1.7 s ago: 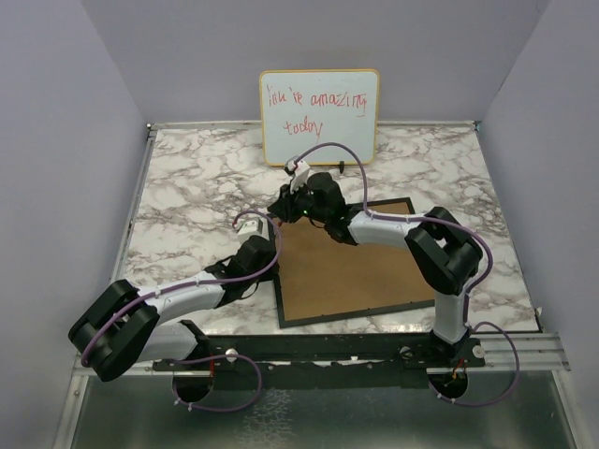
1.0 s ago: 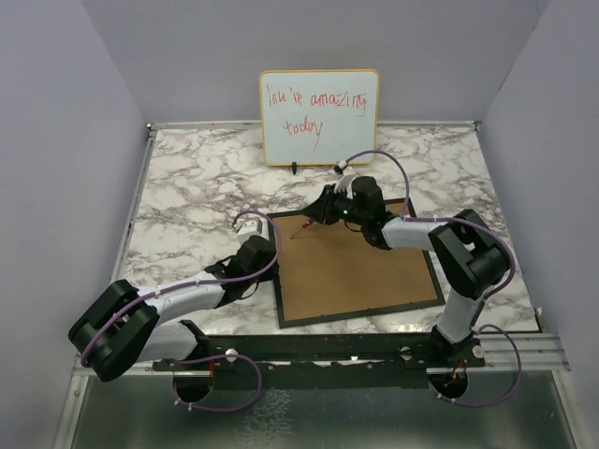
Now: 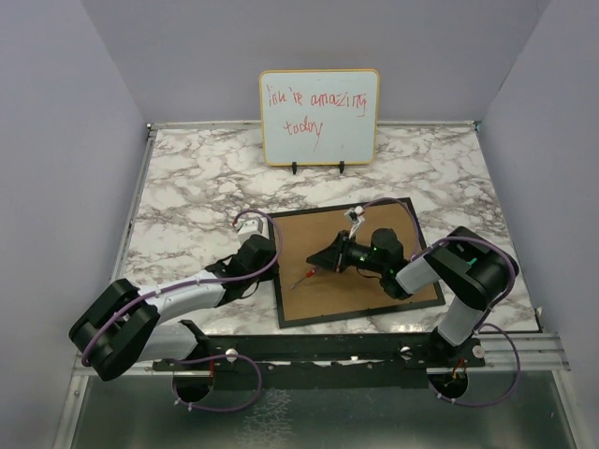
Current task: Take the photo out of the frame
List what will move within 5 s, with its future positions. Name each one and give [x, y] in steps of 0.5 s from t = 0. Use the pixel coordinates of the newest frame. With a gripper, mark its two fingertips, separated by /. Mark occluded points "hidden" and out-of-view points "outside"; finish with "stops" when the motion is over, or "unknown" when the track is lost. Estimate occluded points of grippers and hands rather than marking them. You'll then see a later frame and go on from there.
blue and red screwdriver: [312, 272] [308, 272] [305, 271] [304, 274] [303, 273] [295, 272] [288, 272] [288, 272] [332, 232] [390, 200] [418, 195]
robot's left gripper: [276, 267]/[276, 267] [274, 269]/[274, 269] [274, 269]/[274, 269] [274, 269]/[274, 269] [274, 269]/[274, 269] [273, 269]/[273, 269] [272, 271]/[272, 271] [270, 272]/[270, 272] [268, 275]/[268, 275] [257, 274]/[269, 269] [251, 273]/[265, 267]
robot's right gripper: [307, 259]/[309, 258] [298, 257]/[299, 256] [300, 259]/[302, 258] [299, 262]/[301, 260] [298, 262]/[300, 260] [289, 258]/[290, 256] [272, 256]/[275, 253] [270, 261]/[273, 258] [317, 205]/[321, 204] [393, 177]/[396, 178] [438, 170]/[439, 173]

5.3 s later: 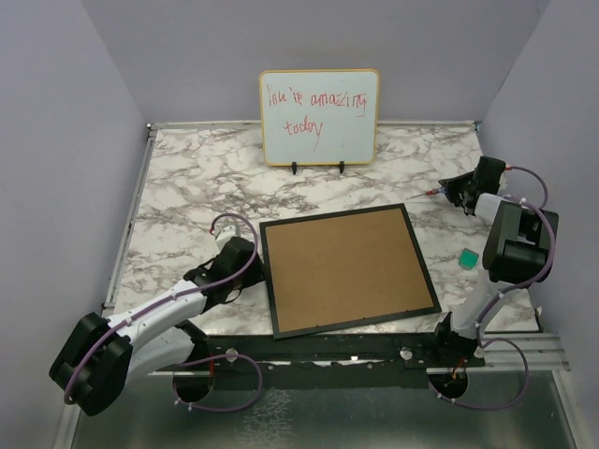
black picture frame: [344, 268] [344, 268] [344, 268] [344, 268] [344, 268] [344, 268] [340, 265] [334, 264] stops
brown backing board: [344, 268] [344, 268] [344, 268] [344, 268] [344, 268] [344, 268] [340, 265] [334, 264] stops
blue and red screwdriver: [431, 192] [431, 191] [425, 193] [420, 190] hidden [420, 189] stops
robot's left gripper: [250, 275]/[266, 269] [254, 259]/[271, 254] [249, 255]/[269, 250] [247, 256]/[268, 250] [252, 271]/[274, 263] [264, 282]/[283, 273] [270, 281]/[286, 271] [256, 276]/[277, 266] [224, 259]/[250, 244] [197, 257]/[219, 235] [193, 259]/[212, 235]
robot's right gripper: [442, 184]/[443, 187] [439, 184]/[441, 188] [434, 185]/[437, 196] [436, 186]/[445, 200] [401, 216]/[420, 228] [404, 240]/[423, 250] [410, 240]/[416, 242] [391, 241]/[411, 251] [353, 230]/[371, 228] [261, 306]/[280, 299] [256, 311]/[271, 307]

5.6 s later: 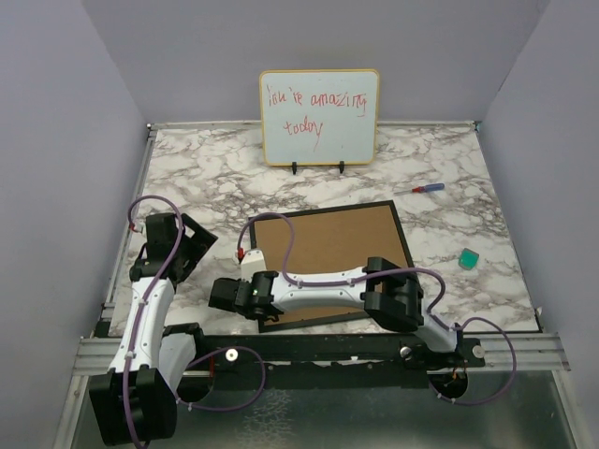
black picture frame: [332, 265] [329, 260] [326, 255] [327, 254] [328, 254] [330, 254] [328, 247] [306, 227] [281, 216] [262, 207] [257, 203]
brown backing board: [332, 265] [329, 260] [326, 255] [327, 254] [328, 254] [330, 254] [328, 247] [306, 227] [281, 216] [263, 207] [259, 203]
robot's left gripper: [196, 261]/[215, 236] [202, 258]/[221, 234] [233, 242]/[243, 225] [252, 247]/[263, 233] [260, 240]/[266, 233] [266, 240]/[267, 239] [264, 228]/[266, 227] [249, 189]/[252, 188] [234, 166]/[237, 164] [244, 153]/[248, 152] [256, 141]/[260, 141]
robot's right gripper: [256, 307]/[263, 305] [259, 302]/[261, 302] [252, 285]/[255, 284] [253, 281]/[255, 280] [257, 283]/[259, 283] [254, 278]/[254, 278] [293, 245]/[300, 246] [335, 231]/[349, 234] [300, 230]/[311, 231] [274, 227]/[284, 229] [259, 220]/[269, 224]

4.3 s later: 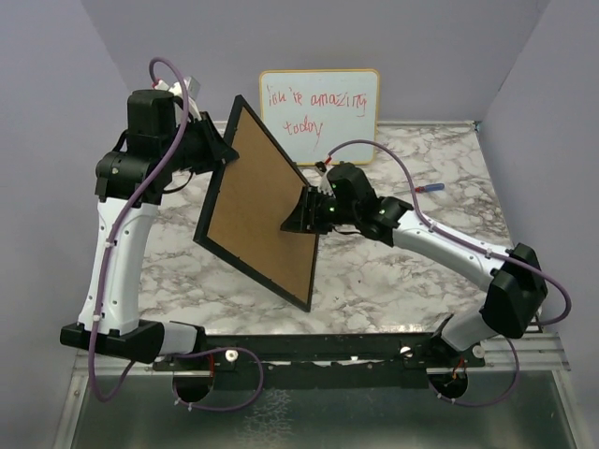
black picture frame: [263, 208] [261, 206] [260, 200] [292, 201] [309, 204] [311, 207] [296, 227] [276, 255] [273, 270] stops
sunset photo with white border: hidden hidden hidden hidden hidden [310, 208] [296, 227] [276, 255] [273, 269] stops
brown backing board: [264, 208] [262, 206] [263, 201] [289, 202] hidden hidden hidden hidden hidden hidden hidden
robot's left gripper: [233, 154]/[236, 153] [250, 145]/[253, 145] [269, 144]/[274, 144] [314, 155]/[320, 155] [337, 163]/[343, 164] [351, 175]/[358, 176] [354, 206]/[360, 208] [343, 270]/[349, 272] [345, 293]/[353, 295] [315, 280]/[346, 280] [253, 304]/[278, 287]
robot's right gripper: [282, 228]/[292, 229] [266, 224]/[275, 226] [265, 220]/[277, 227] [297, 203]/[313, 213] [347, 163]/[366, 180] [371, 122]/[392, 145] [359, 164]/[371, 179] [361, 237]/[362, 238] [362, 255]/[369, 264] [362, 229]/[382, 239] [317, 224]/[339, 220]

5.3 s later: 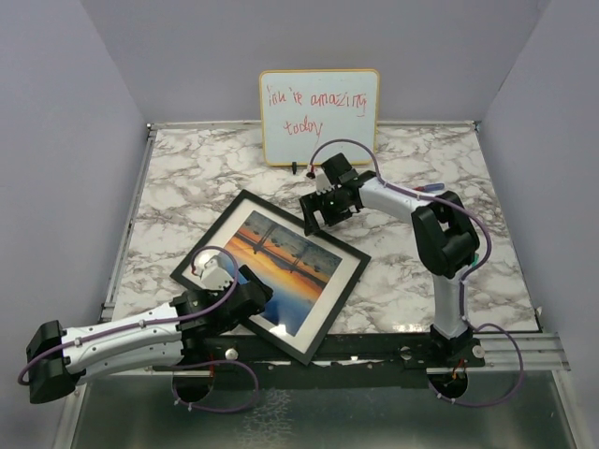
black picture frame: [273, 272] [271, 274] [274, 271] [288, 264] [320, 259] [331, 259] [330, 256] [317, 262] [292, 255] [263, 249] [250, 253]
sunset photo with white border: [273, 271] [272, 273] [275, 271] [288, 263] [319, 258] [331, 259] stops
robot's left gripper: [246, 310]/[270, 291] [251, 307]/[275, 289] [236, 307]/[262, 287] [231, 306]/[257, 286] [241, 292]/[272, 278] [242, 270]/[272, 258] [244, 270]/[275, 259] [241, 262]/[272, 251] [234, 255]/[266, 244] [233, 257]/[265, 245] [239, 260]/[270, 250]
robot's right gripper: [308, 234]/[329, 225] [313, 236]/[332, 229] [315, 235]/[328, 229] [344, 246]/[351, 244] [376, 271]/[383, 273] [380, 272]/[400, 279] [387, 267]/[393, 269] [386, 256]/[391, 257] [345, 256]/[350, 257] [303, 250]/[308, 250] [302, 252]/[319, 254]

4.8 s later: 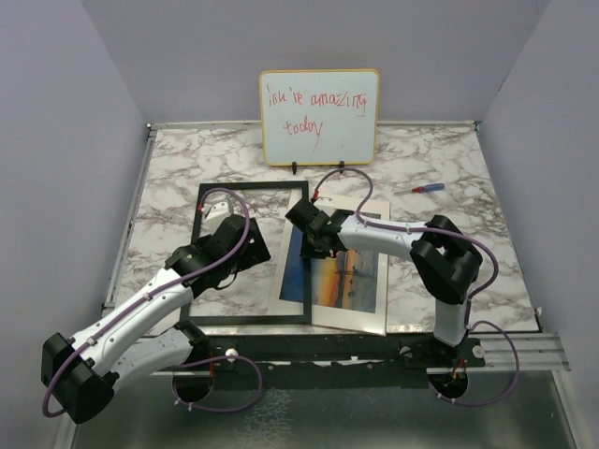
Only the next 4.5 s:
robot's left gripper: [233, 260]/[265, 249] [246, 265]/[276, 256] [260, 278]/[288, 272] [260, 279]/[289, 273] [263, 276]/[291, 270] stops
robot's right gripper: [305, 254]/[310, 254] [334, 240]/[355, 246] [374, 299]/[392, 309] [374, 313]/[390, 323] [373, 317]/[381, 323] [375, 311]/[376, 311] [372, 306]/[372, 306] [369, 301]/[379, 307] stops

